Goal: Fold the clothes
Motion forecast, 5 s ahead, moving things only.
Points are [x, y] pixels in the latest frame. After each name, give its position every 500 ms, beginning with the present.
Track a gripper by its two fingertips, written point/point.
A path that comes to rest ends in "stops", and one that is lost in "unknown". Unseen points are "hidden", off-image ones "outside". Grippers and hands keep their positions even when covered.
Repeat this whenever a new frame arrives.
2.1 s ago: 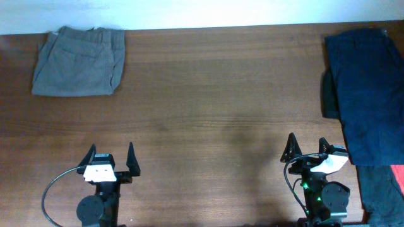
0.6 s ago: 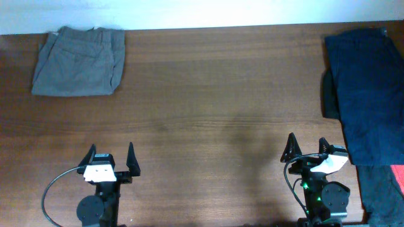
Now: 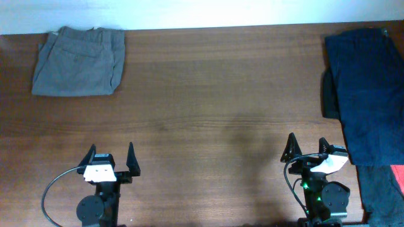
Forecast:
robot's right gripper: [292, 134]/[320, 139] [292, 134]/[320, 139] [280, 137]/[303, 137] [276, 143]/[297, 129] [304, 85]/[341, 84] [320, 28]/[354, 35] [320, 53]/[350, 52] [320, 52]/[350, 48] [318, 59]/[345, 51] [323, 58]/[346, 51] [332, 57]/[339, 56]

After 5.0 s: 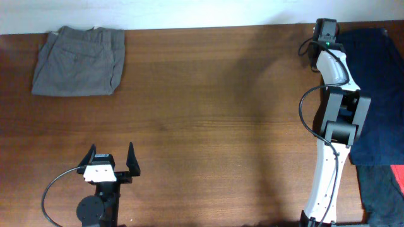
navy blue shorts: [369, 98] [369, 98] [368, 98] [366, 97] [364, 95] [354, 92] [342, 87] [300, 101] [251, 119] [221, 130] [221, 130]
long black garment: [369, 133] [369, 133] [369, 133] [367, 132] [366, 132] [363, 130] [359, 128] stops
robot's right gripper: [331, 58]/[339, 56] [336, 56]/[338, 55] [332, 51]/[338, 49] [334, 51]/[334, 51] [328, 49]/[328, 49] [304, 30]/[304, 29] [295, 24]/[296, 24] [212, 55]/[212, 55] [143, 99]/[143, 99] [140, 88]/[158, 80] [279, 14]/[279, 14]

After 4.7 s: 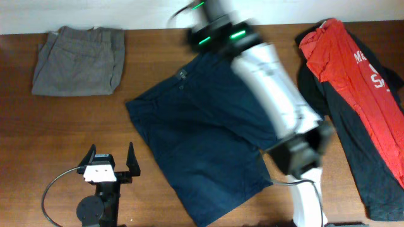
red shirt with white lettering: [364, 90] [364, 90] [364, 90] [364, 90] [365, 90] [375, 94] [390, 96] [391, 94] [388, 91] stops
long black garment: [358, 127] [358, 127] [358, 127] [358, 127] [359, 128] [366, 131] [373, 136] stops
robot's right gripper: [187, 38]/[202, 35] [287, 31]/[287, 31] [290, 50]/[290, 50] [300, 57]/[300, 57] [316, 59]/[316, 59] [331, 62]/[331, 62] [354, 71]/[362, 73] [337, 50]/[363, 61] [317, 20]/[349, 32] [312, 46]/[346, 67] [242, 83]/[280, 98]

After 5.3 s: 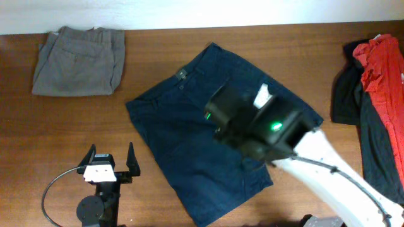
robot's right gripper: [227, 132]/[263, 148] [204, 170]/[237, 169] [195, 198]/[221, 177] [188, 218]/[209, 193] outside/[207, 208] [191, 226]/[202, 206] [195, 223]/[207, 202] [206, 206]/[217, 191] [210, 206]/[217, 198] [215, 201]/[215, 201] [221, 187]/[221, 187]

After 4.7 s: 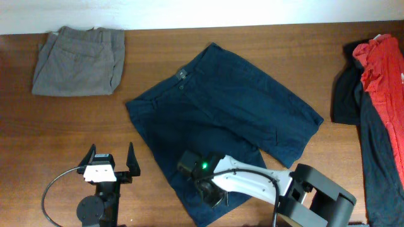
robot's right gripper: [217, 196]/[217, 196] [220, 187]/[227, 182] [222, 164]/[249, 156] [279, 96]/[308, 106] [307, 97]/[331, 111] [306, 104]/[331, 115] [303, 112]/[327, 120] [306, 114]/[324, 119] [312, 116]/[317, 117] [314, 119]/[315, 119] [300, 111]/[301, 111]

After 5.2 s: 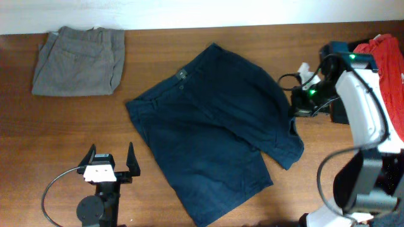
navy blue shorts: [216, 131] [204, 138] [198, 141] [190, 144] [186, 148] [183, 151] stops
robot's right gripper: [288, 115]/[288, 115] [259, 134]/[259, 134] [218, 136]/[218, 136] [189, 166]/[189, 166] [170, 184]/[170, 183] [167, 199]/[167, 199] [157, 207]/[165, 203] [179, 116]/[203, 112] [181, 80]/[204, 80] [156, 60]/[181, 58] [187, 65]/[215, 65]

